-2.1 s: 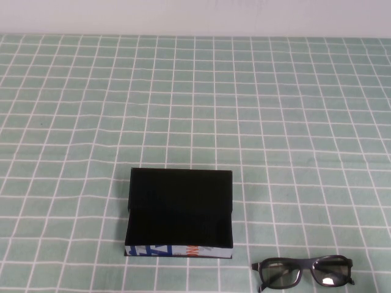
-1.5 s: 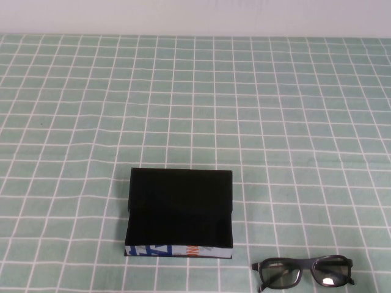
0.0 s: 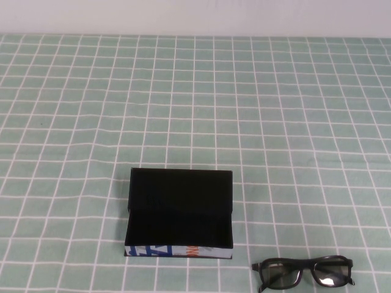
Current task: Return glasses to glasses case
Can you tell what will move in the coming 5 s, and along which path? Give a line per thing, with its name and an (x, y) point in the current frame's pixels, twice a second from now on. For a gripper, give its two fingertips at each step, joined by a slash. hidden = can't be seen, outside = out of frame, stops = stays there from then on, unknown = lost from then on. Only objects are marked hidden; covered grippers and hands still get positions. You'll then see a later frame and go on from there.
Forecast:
robot's left gripper: outside outside outside outside outside (78, 143)/(78, 143) (78, 144)/(78, 144) (77, 156)/(77, 156) (75, 159)/(75, 159) stops
robot's right gripper: outside outside outside outside outside (356, 202)/(356, 202) (331, 279)/(334, 272) (312, 262)/(318, 236) (311, 273)/(311, 247) (309, 266)/(309, 242) (302, 276)/(300, 256)

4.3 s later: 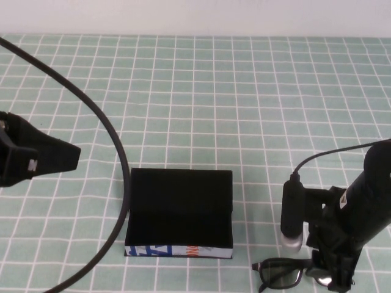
black sunglasses: (304, 272) (304, 272) (306, 275) (307, 277) (308, 278) (308, 277) (307, 276) (312, 275) (307, 259) (272, 226) (220, 206)
robot's right gripper: (312, 273)/(312, 248) (308, 273)/(306, 249) (305, 279)/(304, 271) (307, 272)/(306, 267) (290, 229)/(290, 221) (319, 288)/(315, 264) (310, 277)/(308, 257) (313, 283)/(313, 278) (310, 268)/(309, 262) (272, 232)/(272, 227) (210, 213)/(210, 209)

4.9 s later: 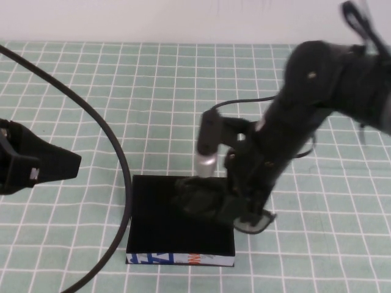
black sunglasses: (224, 205) (205, 209) (187, 213) (183, 219) (182, 225) (181, 227) (180, 226) (181, 225) stops
black glasses case: (181, 220) (182, 217) (183, 214) (183, 213) (183, 213) (182, 211) (181, 208) (181, 205) (181, 202) stops
robot's left gripper: (72, 160)/(72, 160) (70, 161)/(70, 161) (70, 161)/(70, 161) (70, 161)/(70, 161) (69, 162)/(69, 162) (65, 163)/(65, 163) (65, 163)/(65, 163) (65, 163)/(65, 163) (64, 154)/(64, 154) (102, 131)/(102, 131) (146, 120)/(146, 120)
robot's right gripper: (224, 208)/(224, 203) (200, 230)/(200, 225) (191, 227)/(192, 223) (178, 209)/(178, 205) (179, 213)/(180, 207) (179, 214)/(182, 204) (172, 218)/(172, 217) (199, 237)/(199, 237) (201, 223)/(201, 223) (181, 226)/(181, 225) (181, 264)/(181, 264)

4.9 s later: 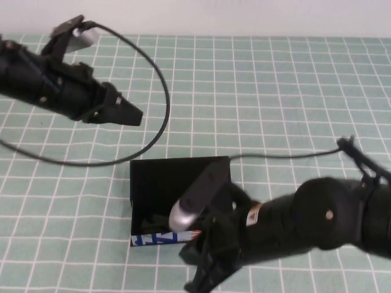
black sunglasses: (182, 223) (182, 223) (183, 220) (185, 214) (188, 211) (188, 209) (188, 209) (188, 209) (189, 210) (190, 213) (190, 215)
black glasses case: (181, 201) (181, 201) (181, 198) (184, 193) (189, 189) (188, 187) (189, 186) (189, 186) (190, 187) (190, 191) (191, 193)
robot's left gripper: (139, 121)/(139, 121) (162, 123)/(162, 123) (176, 146)/(176, 146) (185, 152)/(185, 152) (189, 115)/(189, 115) (179, 136)/(179, 136) (186, 141)/(186, 141) (173, 129)/(173, 129) (140, 64)/(140, 64) (138, 191)/(138, 191) (167, 216)/(167, 216)
robot's right gripper: (185, 252)/(185, 252) (182, 255)/(182, 255) (187, 243)/(187, 243) (191, 236)/(191, 235) (192, 233)/(192, 233) (192, 234)/(192, 233) (192, 232)/(192, 232) (192, 231)/(192, 231) (198, 201)/(198, 201) (229, 116)/(229, 116) (212, 118)/(212, 118)

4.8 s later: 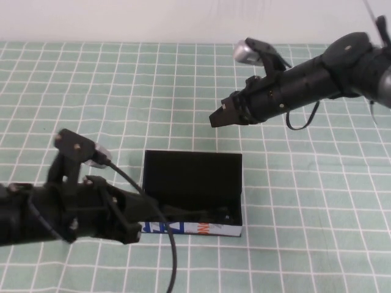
black glasses case: (191, 193) (191, 193) (192, 194) (195, 195) (195, 196) (194, 196) (194, 195) (193, 194) (188, 207) stops
robot's left gripper: (152, 202)/(152, 202) (178, 233)/(178, 233) (166, 230)/(166, 230) (177, 233)/(177, 233) (177, 234)/(177, 234) (177, 234)/(177, 234) (177, 234)/(177, 234) (177, 234)/(177, 234) (177, 234)/(177, 234) (193, 230)/(193, 230) (143, 158)/(143, 158)
robot's right gripper: (213, 116)/(213, 116) (211, 119)/(211, 119) (212, 142)/(212, 142) (213, 157)/(213, 157) (187, 144)/(187, 144) (185, 134)/(185, 134) (201, 137)/(201, 137) (194, 153)/(194, 153) (186, 200)/(186, 200) (187, 188)/(187, 188) (235, 64)/(235, 64)

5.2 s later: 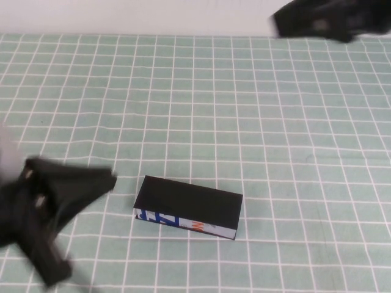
robot's left gripper: (110, 181)/(110, 181) (106, 237)/(106, 237) (107, 244)/(107, 244) (110, 247)/(110, 247) (104, 231)/(104, 231) outside outside outside stops
robot's right gripper: (290, 18)/(290, 18) outside outside (370, 265)/(370, 265) (360, 288)/(360, 288) (359, 288)/(359, 288) outside outside outside outside outside

